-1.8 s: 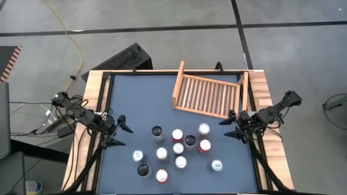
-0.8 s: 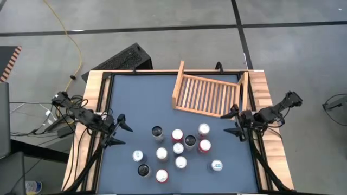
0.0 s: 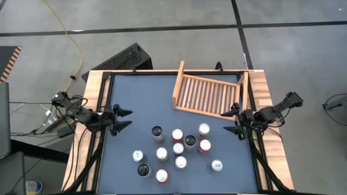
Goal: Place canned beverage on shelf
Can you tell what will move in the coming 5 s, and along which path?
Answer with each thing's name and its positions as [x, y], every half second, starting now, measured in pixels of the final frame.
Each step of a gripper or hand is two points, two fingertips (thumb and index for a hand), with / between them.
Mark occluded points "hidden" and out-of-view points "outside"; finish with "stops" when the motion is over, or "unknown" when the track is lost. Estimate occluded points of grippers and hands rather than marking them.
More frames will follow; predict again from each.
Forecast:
robot's left gripper: [132, 111]/[131, 121] [129, 108]/[126, 119] [122, 95]/[121, 104] [117, 90]/[120, 100] [123, 95]/[124, 106] [126, 101]/[125, 112] stops
robot's right gripper: [223, 127]/[220, 115] [238, 125]/[232, 112] [245, 105]/[241, 94] [222, 109]/[223, 96] [215, 156]/[217, 142] [219, 166]/[224, 153] [221, 159]/[225, 148] [222, 170]/[225, 158] [229, 171]/[233, 158] [217, 164]/[220, 153] [219, 163]/[222, 149]

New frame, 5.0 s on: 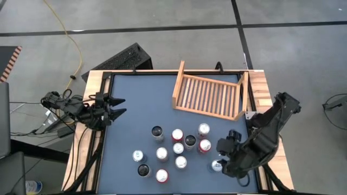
slim blue and silver can: [215, 166] [215, 166] [215, 166] [215, 166] [215, 166] [215, 166] [215, 166] [215, 166] [214, 166] [214, 157] [211, 132]
robot's right gripper: [219, 163]/[222, 149] [218, 171]/[220, 157] [214, 172]/[217, 159] [216, 172]/[219, 159] [217, 172]/[220, 159] [215, 174]/[220, 162] [215, 174]/[221, 162] [215, 174]/[220, 162] [216, 172]/[219, 163] [216, 164]/[218, 157] [218, 134]/[221, 126]

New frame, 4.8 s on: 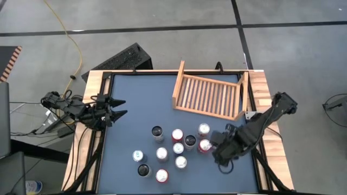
slim blue and silver can: [215, 146] [206, 109] [195, 83] [192, 81] [190, 79] [189, 78] stops
human hand: outside outside outside [206, 194]/[212, 184] [205, 192]/[211, 182] [204, 190]/[210, 178] [202, 187]/[209, 175] [202, 185]/[208, 172] stops
robot's right gripper: [219, 149]/[222, 141] [209, 109]/[211, 101] [197, 84]/[199, 77] [196, 82]/[196, 76] [189, 77]/[188, 71] stops

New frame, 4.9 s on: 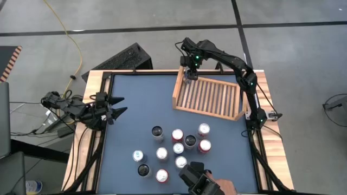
human hand: [201, 186]/[207, 173] [202, 185]/[208, 172] [201, 186]/[208, 172] [201, 186]/[209, 171] [204, 186]/[212, 170] [208, 186]/[215, 172] outside outside outside outside outside
robot's left gripper: [125, 98]/[127, 108] [125, 98]/[127, 108] [124, 98]/[127, 108] [124, 98]/[127, 108] [124, 98]/[127, 108] [125, 100]/[127, 110] [127, 105]/[127, 115] [134, 109]/[135, 120] [136, 112]/[137, 124] stops
robot's right gripper: [188, 76]/[188, 69] [188, 76]/[189, 69] [188, 77]/[188, 71] [190, 79]/[191, 71] [190, 79]/[191, 70] [195, 76]/[199, 66] [201, 113]/[201, 101] [184, 141]/[181, 126] [178, 145]/[176, 130] [178, 150]/[177, 136] [176, 156]/[174, 142]

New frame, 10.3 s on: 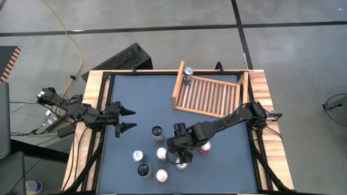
slim blue and silver can: hidden hidden hidden hidden [183, 101] [184, 97] [184, 92] [185, 87] stops
red soda can: [178, 135] [178, 135] [178, 134] [181, 130] [184, 125] [185, 123] stops
robot's right gripper: [176, 151]/[175, 140] [175, 151]/[174, 140] [175, 149]/[174, 142] [174, 145]/[173, 137] [182, 109]/[183, 101] [184, 85]/[186, 78] [182, 81]/[184, 76] [185, 85]/[187, 80] stops

